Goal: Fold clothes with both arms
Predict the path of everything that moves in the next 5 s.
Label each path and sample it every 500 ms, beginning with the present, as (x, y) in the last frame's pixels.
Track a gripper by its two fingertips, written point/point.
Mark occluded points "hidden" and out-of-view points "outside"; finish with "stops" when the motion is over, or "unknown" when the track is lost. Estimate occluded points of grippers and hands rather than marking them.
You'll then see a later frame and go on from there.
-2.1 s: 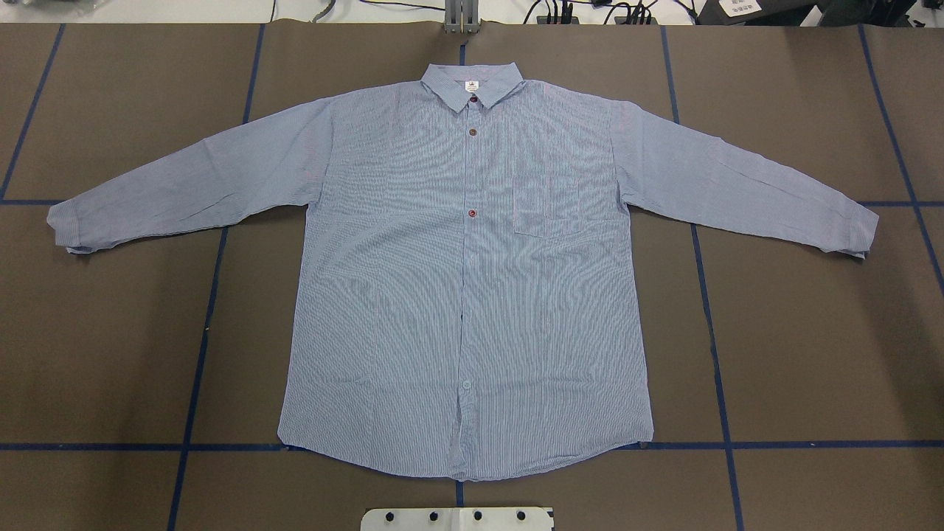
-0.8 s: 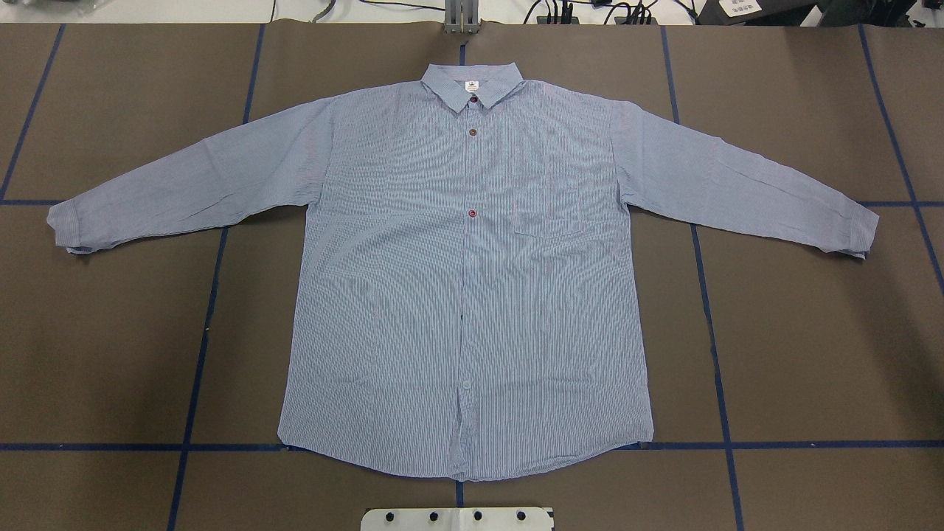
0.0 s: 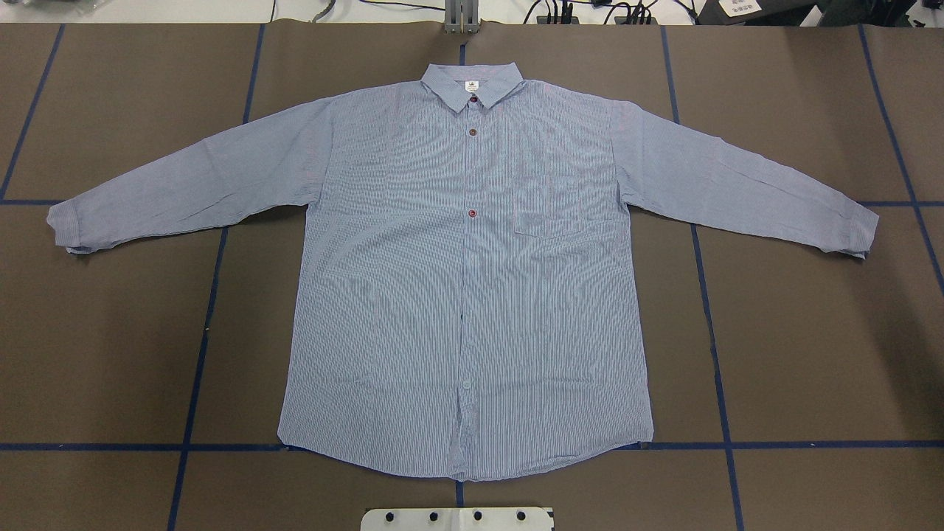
robot's right gripper: outside (928, 220)/outside (886, 238)/(935, 241) (864, 237)/(905, 238) (851, 240)/(888, 241) (856, 245)/(887, 245) (857, 246)/(886, 247) (852, 250)/(881, 250) (850, 253)/(877, 253) (855, 255)/(870, 255) (857, 253)/(864, 253)

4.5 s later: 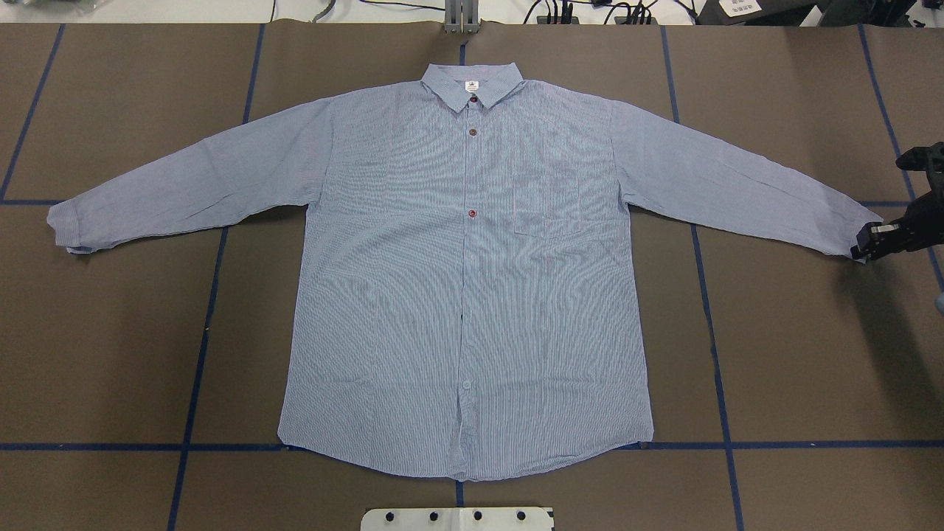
blue striped shirt: (466, 261) (467, 261) (468, 261) (465, 260) (457, 260) (445, 263) (439, 264) stops
robot's right gripper: (855, 255)/(870, 255) (857, 252)/(864, 252) (873, 234)/(875, 234) (868, 212)/(869, 212) (779, 156)/(780, 156) (633, 130)/(634, 129) (545, 105)/(546, 105) (499, 103)/(501, 102) (470, 114)/(472, 113) (446, 128)/(447, 127) (430, 148)/(432, 147)

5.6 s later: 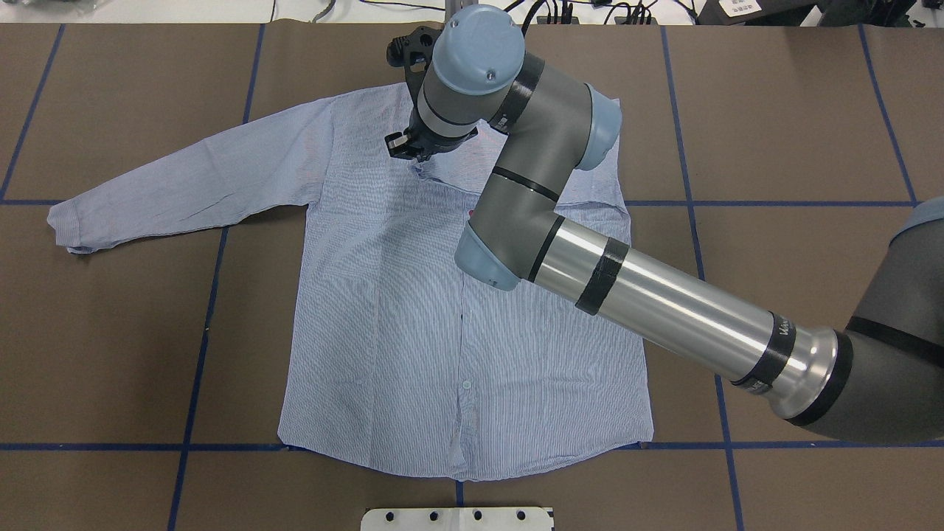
robot's left gripper: outside outside outside outside (10, 214)/(59, 199) (36, 233)/(78, 218) (32, 235)/(66, 223) (39, 233)/(63, 225) (44, 233)/(62, 226) (47, 234)/(65, 228) (57, 235)/(65, 232)
robot's right gripper: (402, 163)/(410, 161) (339, 177)/(391, 164) (373, 177)/(434, 164) (505, 174)/(569, 164) (601, 150)/(669, 139) (669, 136)/(737, 120) stops

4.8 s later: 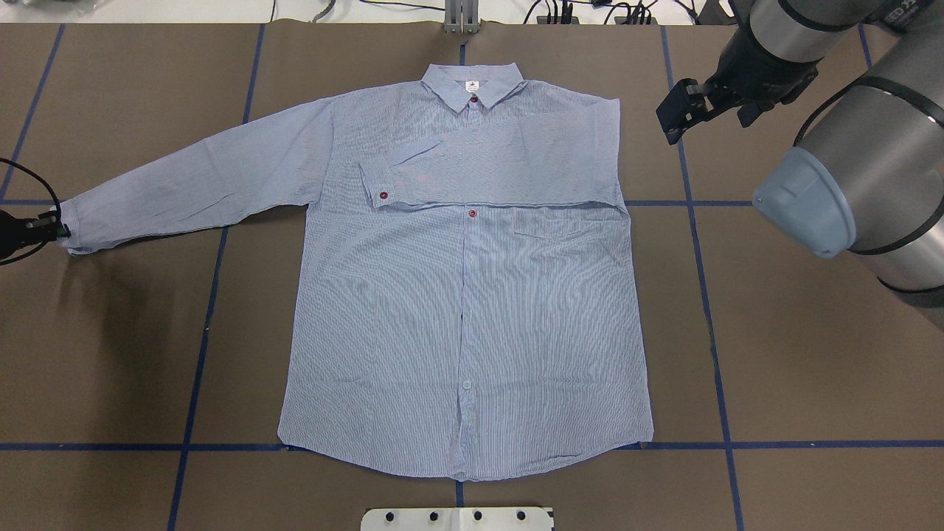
blue striped shirt: (437, 267) (437, 267) (439, 267) (448, 270) (460, 274) (468, 277) stops
robot's left gripper: (53, 235)/(67, 231) (62, 233)/(62, 233) (80, 216)/(80, 216) (170, 170)/(171, 170) (300, 131)/(300, 131) (439, 107)/(440, 107) (505, 118)/(505, 118) (524, 160)/(525, 160) (547, 206)/(549, 205) (529, 224)/(574, 203) (482, 243)/(536, 223)
robot's right gripper: (671, 139)/(738, 122) (671, 139)/(738, 122) (677, 141)/(743, 125) (690, 150)/(756, 133) (720, 172)/(786, 156) (795, 176)/(859, 158) (826, 176)/(890, 157) (827, 177)/(890, 158) (828, 177)/(891, 157) (822, 178)/(884, 160) (806, 183)/(868, 170)

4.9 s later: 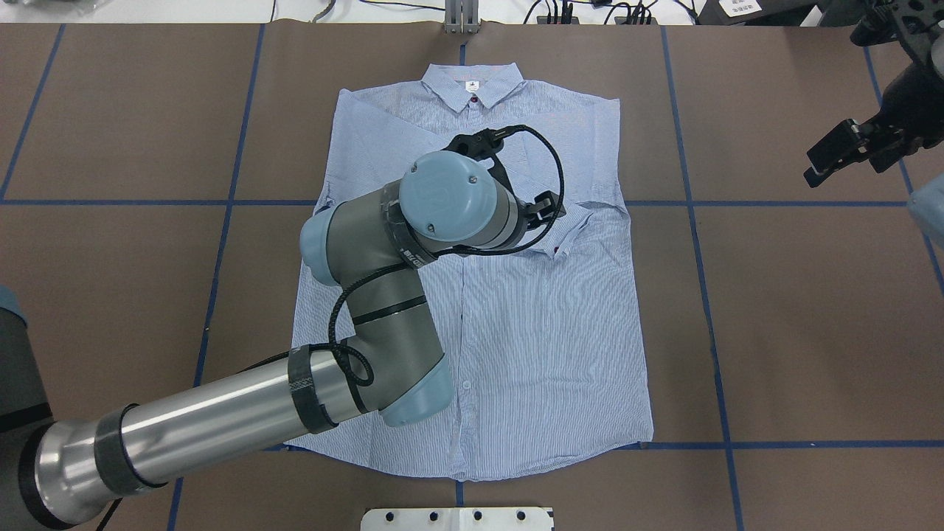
robot's left gripper: (489, 241)/(543, 219) (386, 256)/(446, 244) (319, 260)/(381, 252) (293, 267)/(356, 261) stops
robot's right gripper: (809, 182)/(871, 168) (753, 211)/(814, 207) (705, 288)/(766, 289) (645, 368)/(708, 370) (615, 417)/(674, 418) (616, 424)/(674, 424) (617, 431)/(675, 431) (623, 440)/(668, 440) (628, 442)/(669, 443) (631, 433)/(672, 435) (630, 432)/(669, 434)

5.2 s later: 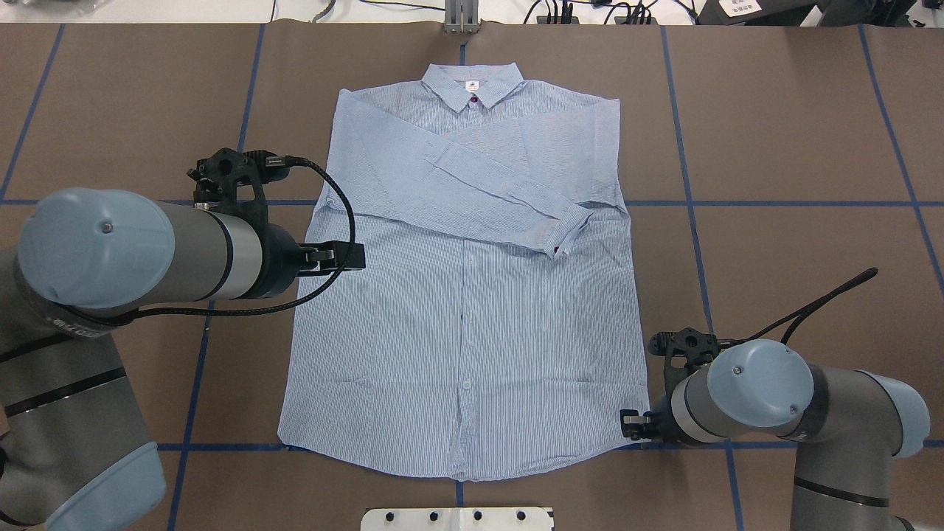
robot's left gripper: (294, 267)/(357, 261) (293, 266)/(356, 260) (293, 265)/(356, 259) (293, 265)/(356, 259) (290, 264)/(353, 257) (262, 288)/(324, 278) (258, 353)/(319, 341) (263, 387)/(322, 376) (267, 397)/(318, 388) (271, 410)/(317, 403) (274, 414)/(313, 409)
robot's right gripper: (634, 433)/(663, 434) (636, 433)/(659, 434) (639, 433)/(656, 433) (644, 431)/(649, 431) (641, 427)/(641, 427) (638, 416)/(638, 416) (637, 406)/(638, 406) (637, 400)/(637, 400) (638, 395)/(639, 395) stops

